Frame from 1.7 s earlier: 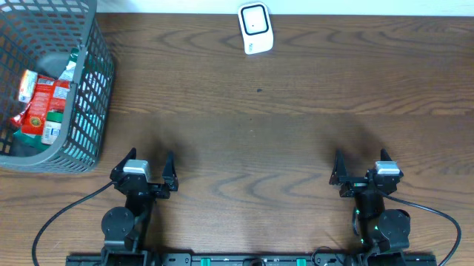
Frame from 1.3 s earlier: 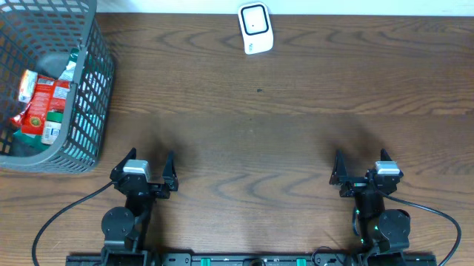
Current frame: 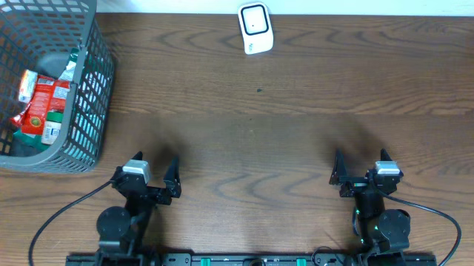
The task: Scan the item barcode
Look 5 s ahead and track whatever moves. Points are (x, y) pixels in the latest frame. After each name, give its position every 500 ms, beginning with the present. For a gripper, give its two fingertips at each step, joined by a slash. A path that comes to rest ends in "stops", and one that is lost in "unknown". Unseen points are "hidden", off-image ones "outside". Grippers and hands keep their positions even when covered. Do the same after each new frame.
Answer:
robot's left gripper: (143, 150)/(177, 155) (141, 142)/(177, 147) (133, 95)/(174, 94) (98, 69)/(146, 65) outside/(49, 48) outside/(38, 85) (30, 132)/(65, 113) (40, 140)/(74, 122) (41, 138)/(74, 120) (45, 140)/(74, 124) (47, 140)/(74, 125)

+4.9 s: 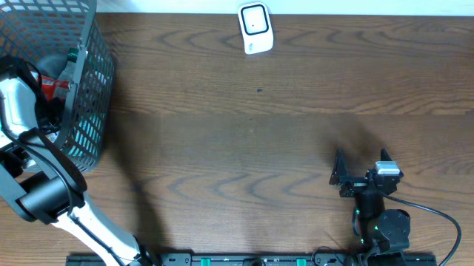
green-lidded jar with white label: (52, 128) (44, 116) (35, 104) (79, 107) (149, 116) (220, 126) (248, 136) (256, 144) (261, 145) stops
robot's left gripper: (46, 140)/(75, 124) (46, 136)/(68, 123) (33, 121)/(56, 107) outside/(12, 48) (98, 59)/(132, 53) (212, 113)/(238, 116) (245, 137)/(267, 142) (246, 143)/(267, 147) (249, 143)/(279, 150) stops

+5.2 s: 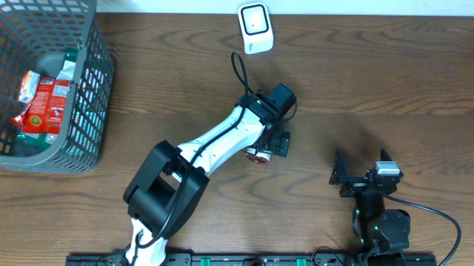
robot's left gripper: (247, 141)/(280, 148) (243, 117)/(279, 127) (133, 58)/(178, 51) outside/(36, 50) (28, 112)/(62, 89) (61, 131)/(92, 113) (75, 133)/(92, 123) (82, 124)/(83, 123) (36, 88)/(38, 87) outside/(1, 67) (104, 78)/(105, 78)

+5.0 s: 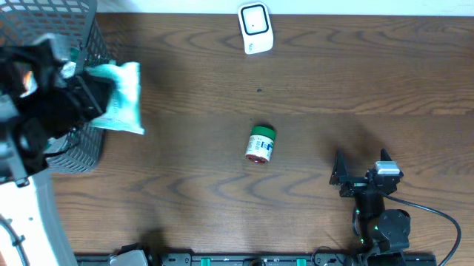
light teal wipes packet: (115, 98) (165, 106) (167, 115) (167, 113) (170, 116) (173, 120) (180, 124) (182, 127) stops
robot's left gripper: (104, 78)/(105, 78) (164, 86)/(166, 86) (169, 96)/(171, 96) (167, 102)/(169, 102) (173, 108)/(174, 108) (174, 112)/(176, 113) (183, 116)/(189, 120) (193, 100)/(200, 101) (167, 106)/(168, 106) (175, 127)/(177, 127) (177, 130)/(178, 129)

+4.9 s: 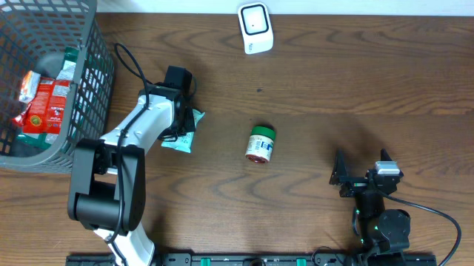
light teal wipes packet: (183, 128) (183, 128) (183, 128) (183, 128) (183, 128) (190, 131) (210, 139) (230, 146) (238, 147) stops
robot's left gripper: (177, 131)/(178, 131) (177, 112)/(178, 111) (185, 128)/(186, 128) (161, 99)/(176, 97) (161, 113)/(162, 113) (175, 122)/(176, 122) (199, 131)/(200, 131) (223, 138)/(226, 138) (229, 138)/(231, 137) (223, 130)/(226, 129) (181, 82)/(195, 77)

